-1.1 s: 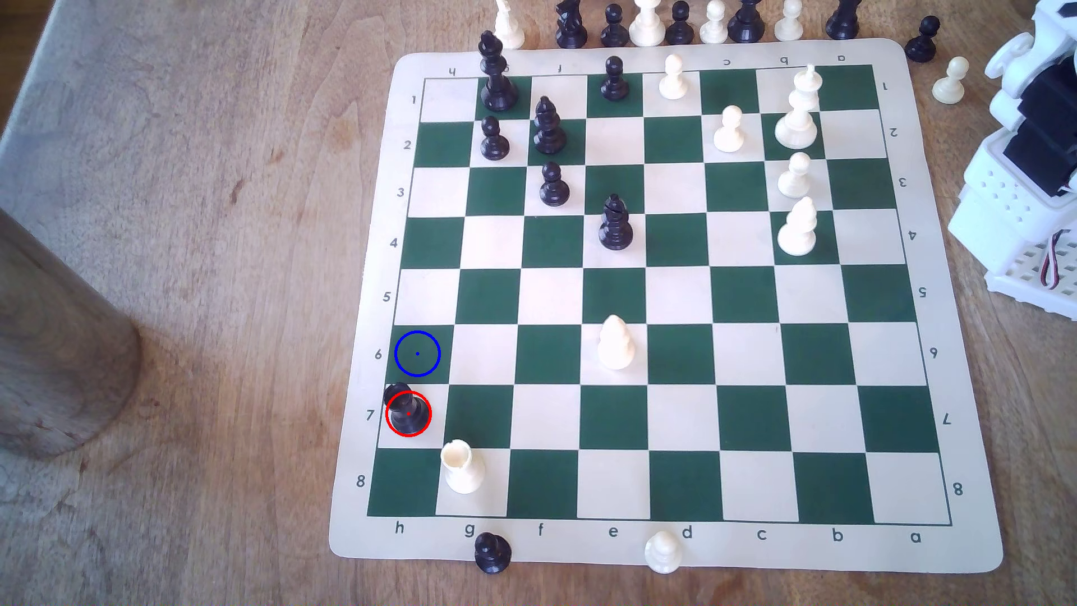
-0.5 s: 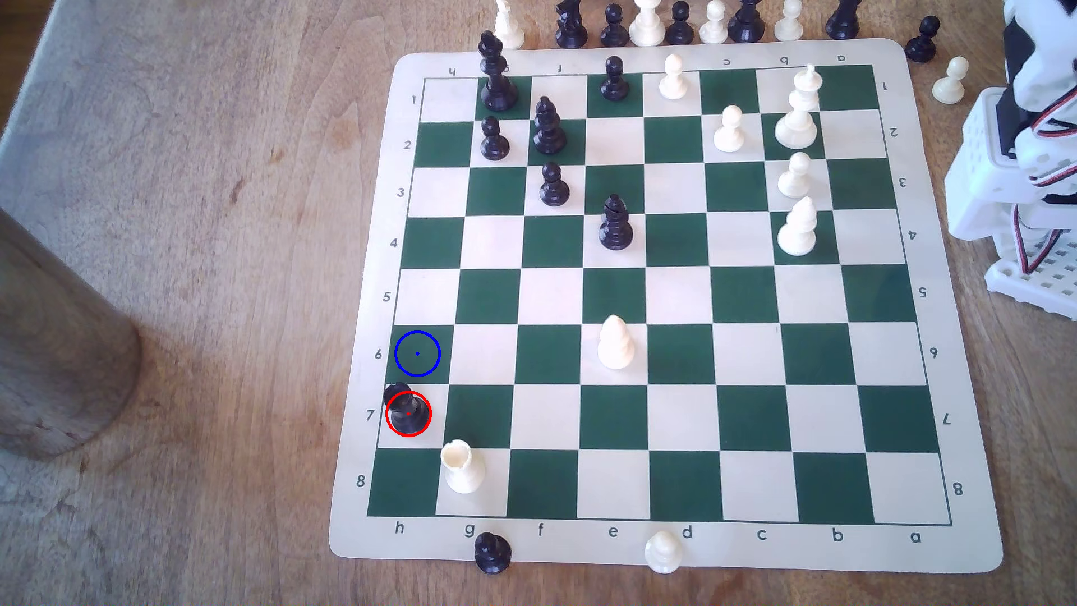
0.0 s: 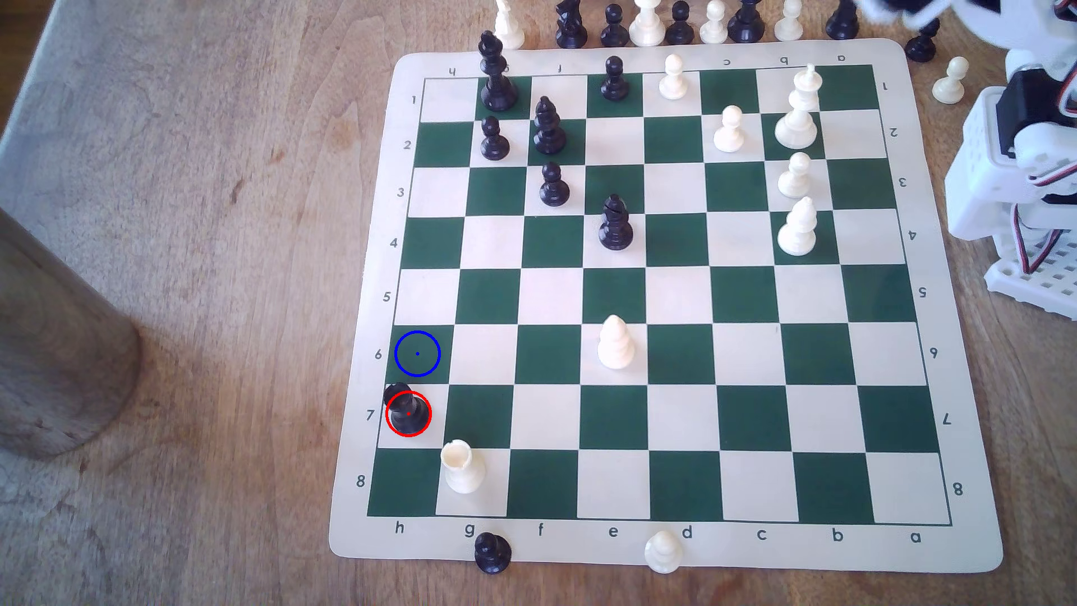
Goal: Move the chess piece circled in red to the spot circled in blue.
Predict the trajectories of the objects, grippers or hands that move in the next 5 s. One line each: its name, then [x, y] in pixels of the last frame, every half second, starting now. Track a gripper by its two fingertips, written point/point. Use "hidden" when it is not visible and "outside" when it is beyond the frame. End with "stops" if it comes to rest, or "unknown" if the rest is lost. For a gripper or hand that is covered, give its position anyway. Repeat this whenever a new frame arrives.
black chess piece: [406, 409] [406, 409] [406, 409] [406, 409] [406, 409] [406, 409] [406, 409] [405, 407] [404, 405] [390, 380] [388, 346]
gripper: outside [585, 118]/[582, 96] [489, 259]/[482, 228] [439, 348]/[434, 309] [403, 383]/[400, 351] [392, 410]/[388, 371] [394, 400]/[390, 358] [390, 400]/[387, 361] [393, 406]/[391, 390] [378, 394]/[377, 378] [379, 330]/[379, 314]

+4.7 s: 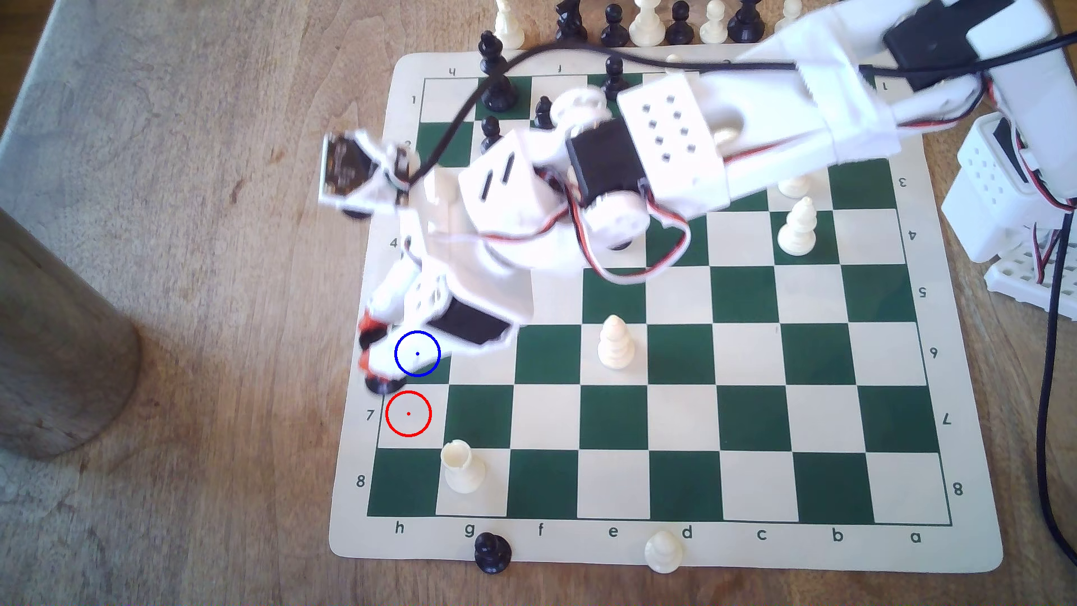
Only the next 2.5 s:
black chess piece: [380, 364] [393, 334] [402, 339] [409, 344] stops
gripper: [367, 368]/[366, 352] [379, 324]/[378, 308] [405, 346]/[404, 331] [394, 347]/[393, 333] [397, 340]/[396, 325] [422, 333]/[421, 286]

